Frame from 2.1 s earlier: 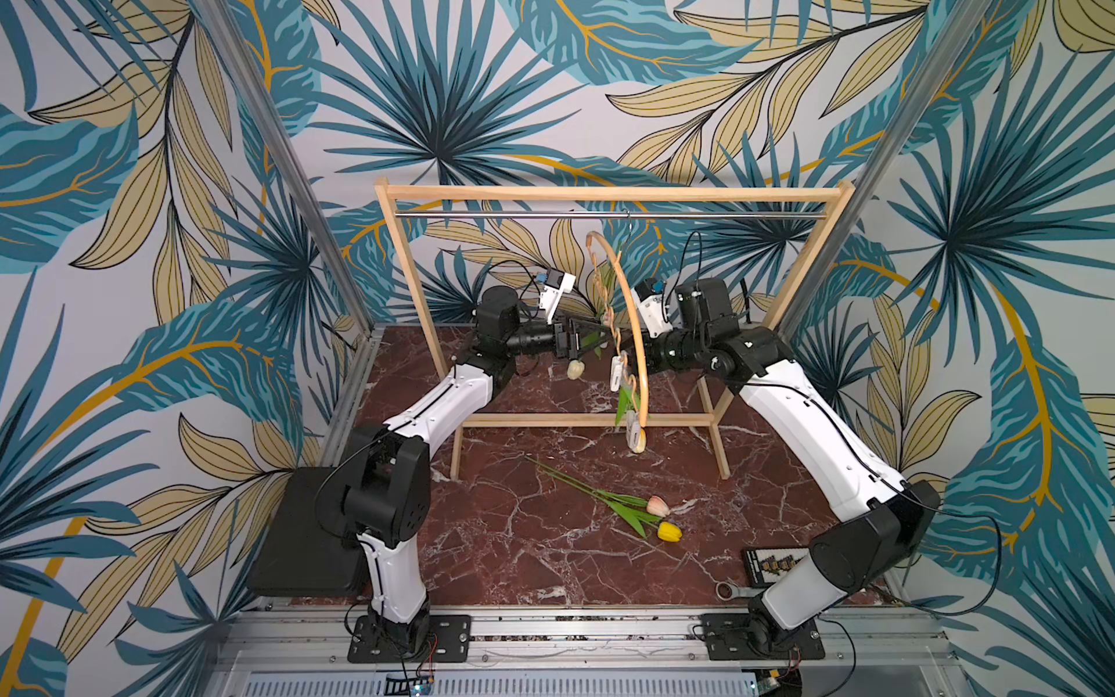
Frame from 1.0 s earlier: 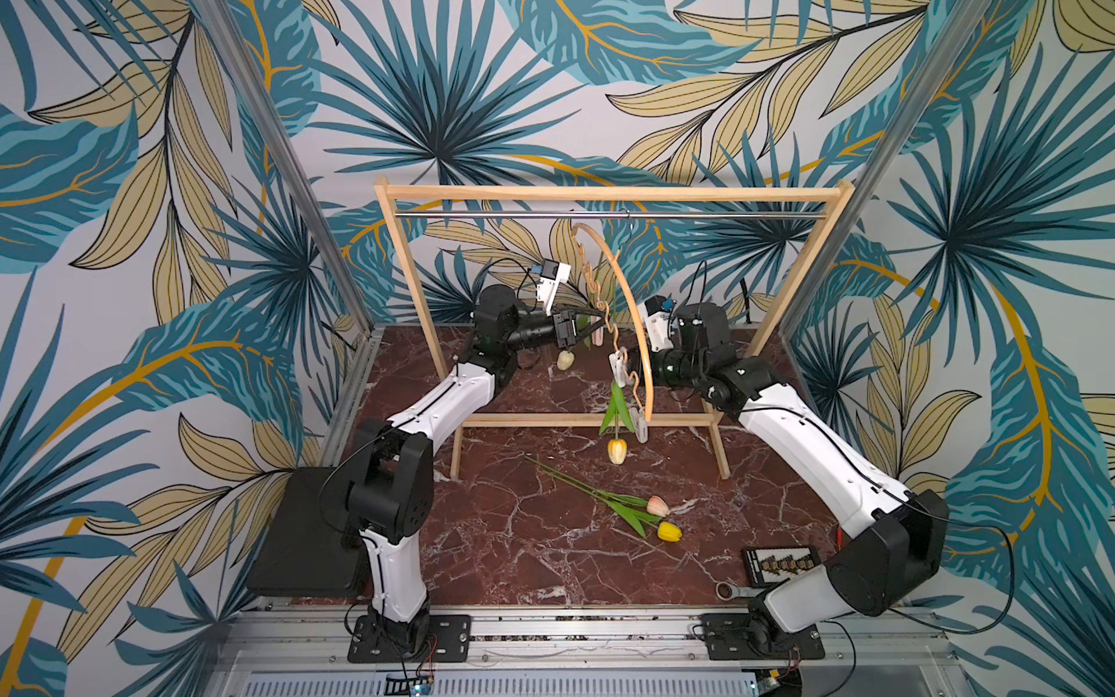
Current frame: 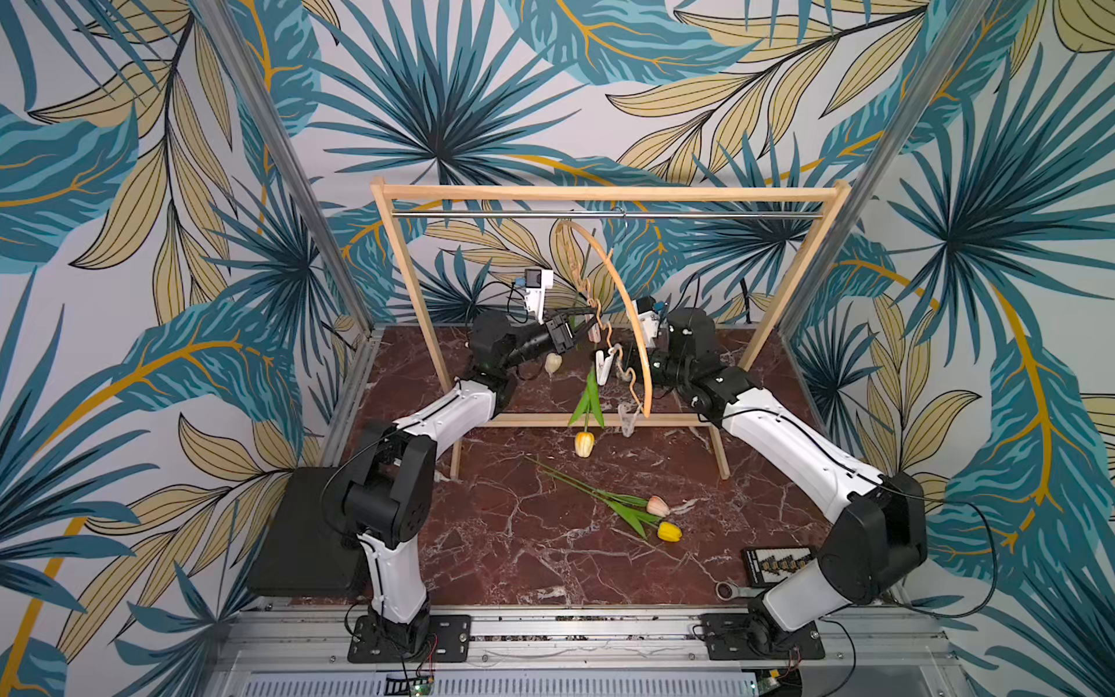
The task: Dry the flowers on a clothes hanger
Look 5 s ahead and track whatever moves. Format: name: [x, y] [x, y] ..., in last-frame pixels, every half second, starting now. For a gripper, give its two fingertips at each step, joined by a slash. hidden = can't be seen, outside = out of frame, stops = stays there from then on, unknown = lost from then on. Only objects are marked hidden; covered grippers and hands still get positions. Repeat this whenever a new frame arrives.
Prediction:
white tulip: [568, 331] [574, 325] [566, 331] [576, 334] [591, 336] [600, 335] [619, 339] [631, 342] [640, 350] stops
orange-yellow tulip: [591, 396] [589, 391] [589, 392] [593, 374] [597, 358] [596, 366] [602, 358] [607, 362] [611, 362] [604, 357] [609, 367]
robot's left gripper: [597, 310]/[600, 312] [597, 310]/[600, 312] [594, 311]/[599, 313] [584, 317]/[597, 319] [562, 325]/[583, 328] [509, 365]/[544, 355] [499, 446]/[531, 433] [498, 462]/[529, 449] [495, 467]/[525, 453] [483, 469]/[513, 455] [478, 475]/[507, 460]
robot's right gripper: [591, 355]/[592, 355] [590, 349]/[591, 350] [590, 349]/[590, 350] [590, 350]/[591, 350] [612, 368]/[625, 372] [633, 449]/[648, 452] [599, 492]/[615, 490] [594, 496]/[610, 494] [591, 497]/[606, 493] stops

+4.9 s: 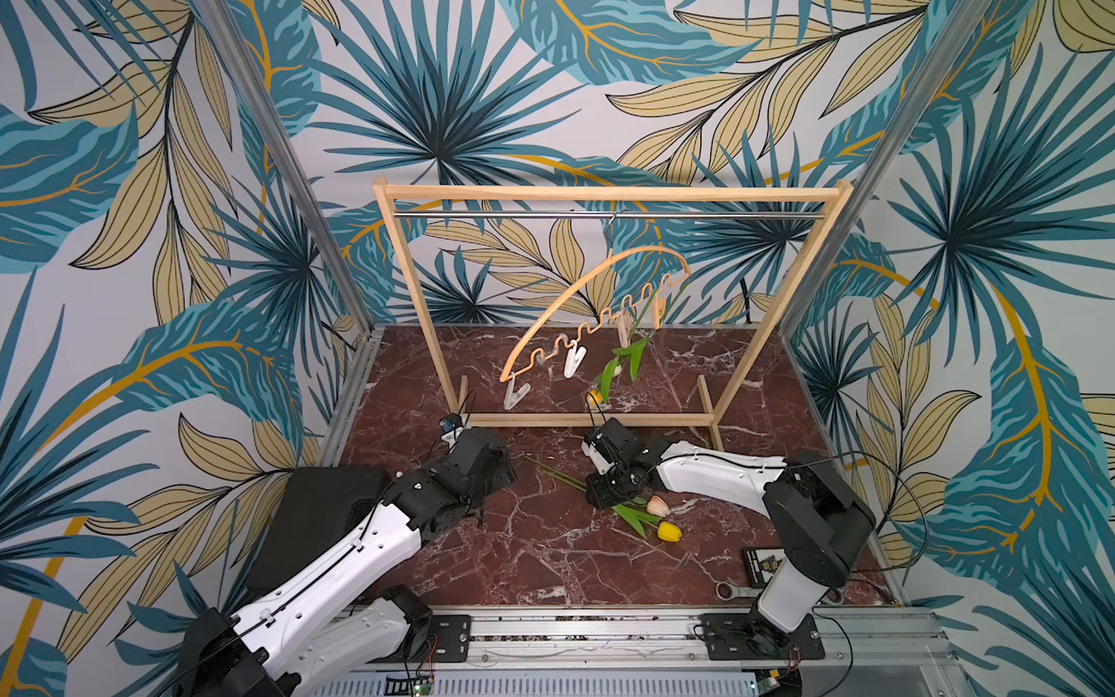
peach clip hanger: [598, 312] [597, 313] [596, 316] [598, 319] [601, 321] [608, 323] [613, 324] [621, 324] [629, 323] stops
white tulip: [636, 347] [634, 345] [627, 341] [623, 339] [611, 338] [600, 336] [594, 335] [587, 340] [581, 346] [573, 338] [573, 339]
pink tulip: [610, 493] [610, 493] [610, 493] [610, 493] [608, 497] [603, 510] [604, 511] [597, 509] [583, 509] [573, 504] [568, 503]
bright yellow tulip: [620, 507] [619, 516] [618, 523] [618, 523] [615, 531] [605, 551] stops
robot's left gripper: [479, 474]/[508, 460] [477, 477]/[506, 462] [476, 481]/[505, 466] [473, 482]/[502, 466] [471, 484]/[499, 466] [471, 485]/[498, 468] [472, 483]/[500, 465] [496, 460]/[519, 443] [517, 447]/[536, 434] [530, 451]/[539, 444] [535, 447]/[536, 446]
robot's right gripper: [588, 500]/[602, 495] [579, 517]/[591, 511] [576, 498]/[590, 490] [575, 486]/[587, 478] [578, 490]/[582, 487] [579, 489]/[579, 488] [578, 495]/[578, 495] [565, 484]/[565, 484] [551, 477]/[551, 477] [544, 471]/[545, 471] [542, 470]/[542, 470]

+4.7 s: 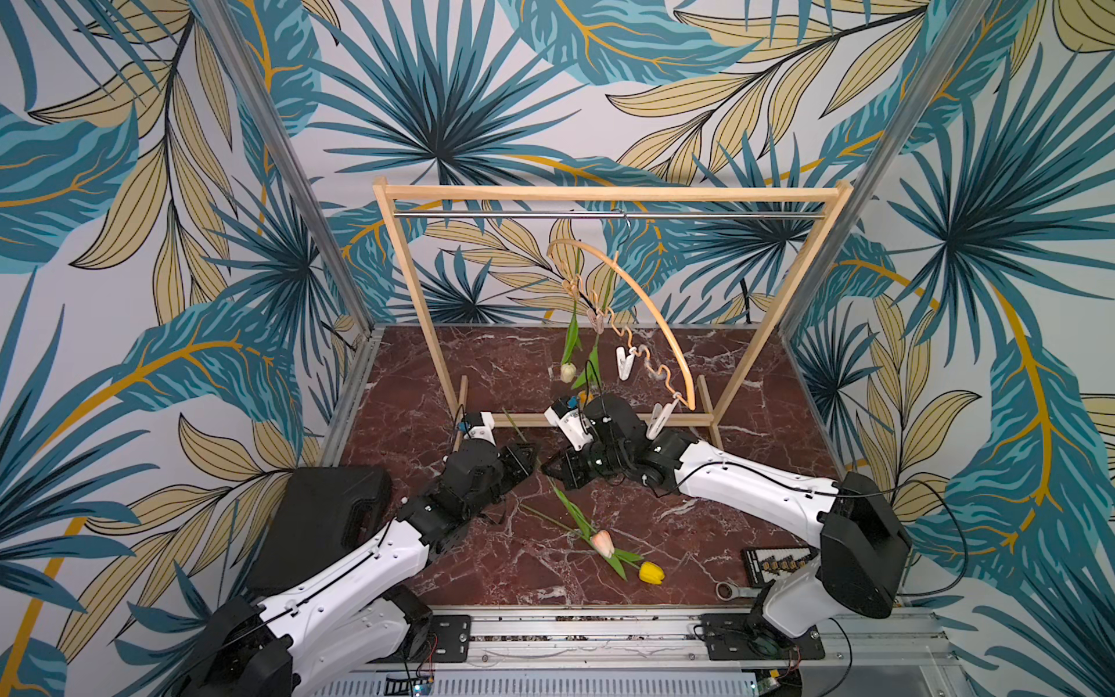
pink tulip: [570, 504] [567, 502] [565, 501] [568, 513] [572, 521] [574, 519] [575, 520] [576, 524] [577, 528] [594, 538] [615, 545]
robot's left gripper: [534, 449]/[537, 446] [535, 446]/[536, 446] [535, 446]/[536, 445] [544, 443]/[546, 442] [561, 454]/[562, 453] [563, 448]/[563, 448] [562, 450]/[563, 450] [560, 452]/[560, 452] [542, 456]/[560, 454] [524, 436]/[548, 432] [537, 403]/[562, 401]
robot's right gripper: [543, 470]/[543, 469] [542, 469]/[542, 469] [543, 470]/[551, 466] [548, 488]/[562, 485] [555, 481]/[562, 481] [563, 473]/[566, 473] [559, 474]/[562, 475] [558, 476]/[559, 476] [562, 483]/[563, 483] [584, 500]/[584, 500] [609, 505]/[609, 505]

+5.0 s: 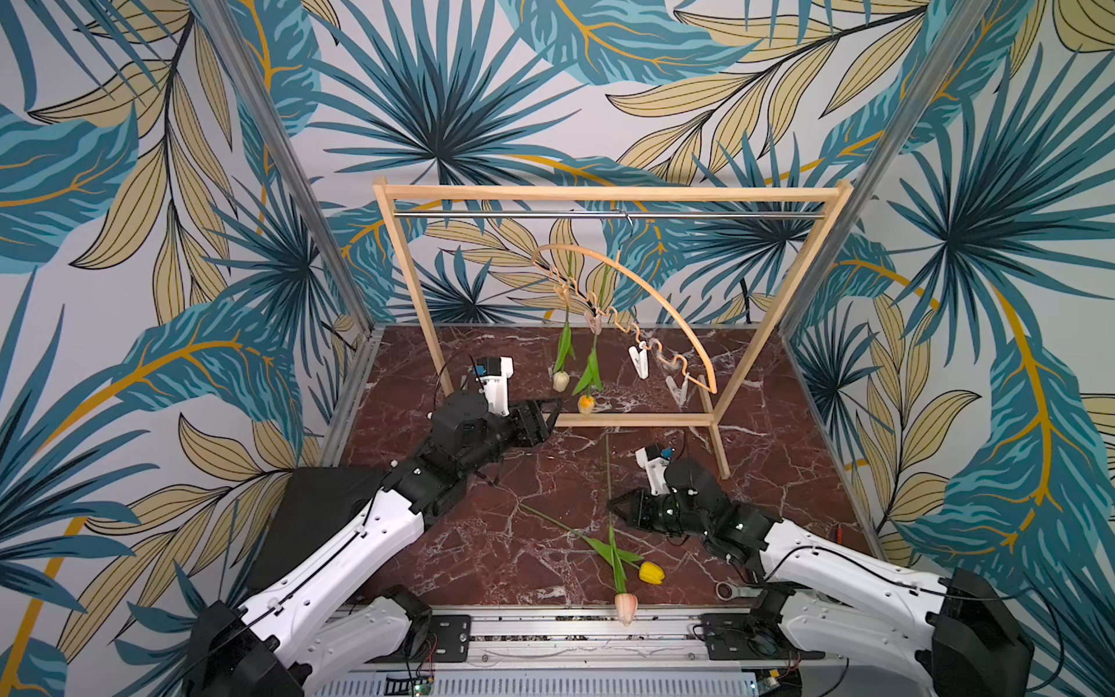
pink tulip: [615, 545] [659, 516] [695, 488] [696, 488] [696, 488] [696, 488] [694, 488] [692, 488] [692, 488] stops
robot's left gripper: [537, 403]/[562, 401] [576, 388]/[599, 392] [609, 372]/[631, 382] [614, 372]/[636, 384] [616, 361]/[641, 376] [624, 354]/[649, 368] [628, 354]/[650, 365] [629, 354]/[650, 363] stops
robot's right gripper: [609, 505]/[609, 505] [670, 492]/[671, 493] [700, 443]/[701, 443] [702, 444]/[703, 444] [695, 440]/[695, 440] [690, 442]/[690, 442] stops

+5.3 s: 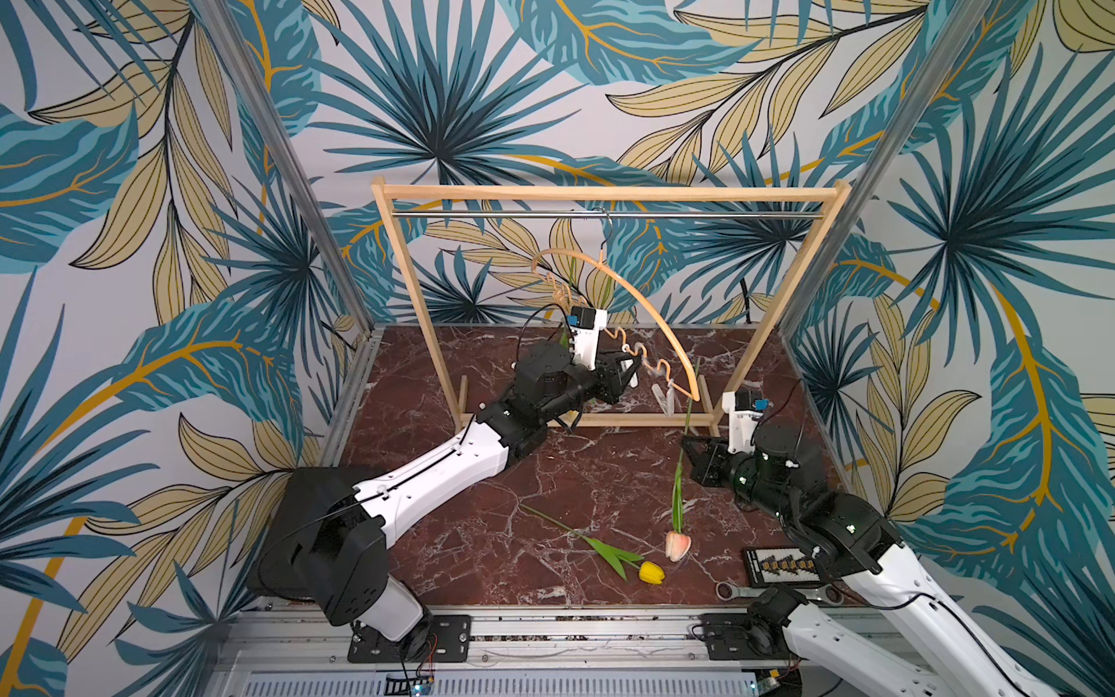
pink tulip: [679, 483] [662, 475] [640, 463] [629, 456] stops
robot's right gripper: [682, 439]/[683, 440] [667, 429]/[667, 429] [643, 417]/[643, 417] [633, 408]/[633, 408] [631, 403]/[631, 403] stops

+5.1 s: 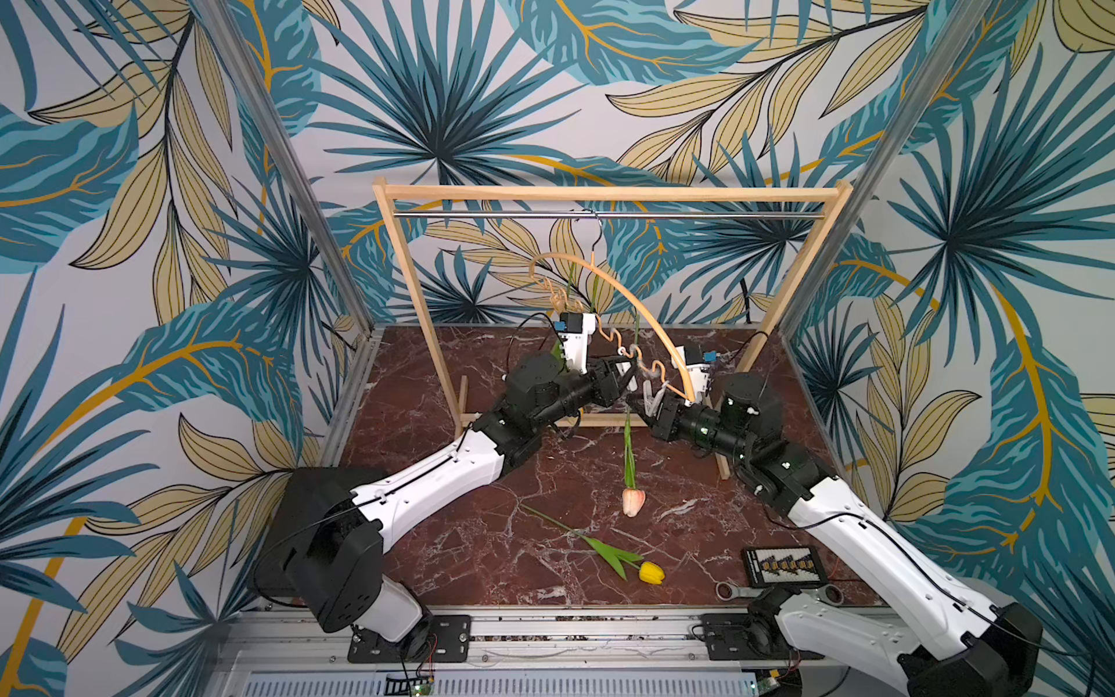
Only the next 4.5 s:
white tulip: [556, 348] [557, 350] [559, 352] [558, 350] [557, 347] [547, 328] [556, 331] [556, 332] [562, 342] [556, 334]
pink tulip: [629, 448] [629, 448] [629, 448] [619, 427] [606, 401] [589, 403] [585, 397] [577, 396] [594, 404] [587, 396]
robot's left gripper: [631, 358]/[641, 360] [624, 363]/[645, 366] [605, 370]/[640, 373] [594, 383]/[630, 383] [561, 392]/[599, 392] [528, 403]/[567, 397] [486, 449]/[518, 433] [478, 475]/[505, 457] stops
robot's right gripper: [628, 398]/[628, 398] [628, 398]/[628, 398] [627, 398]/[627, 398] [625, 398]/[626, 398] [624, 404]/[633, 404] [638, 470]/[653, 473] [610, 531]/[626, 526] [579, 535]/[592, 526] [569, 536]/[575, 531] [568, 533]/[568, 533]

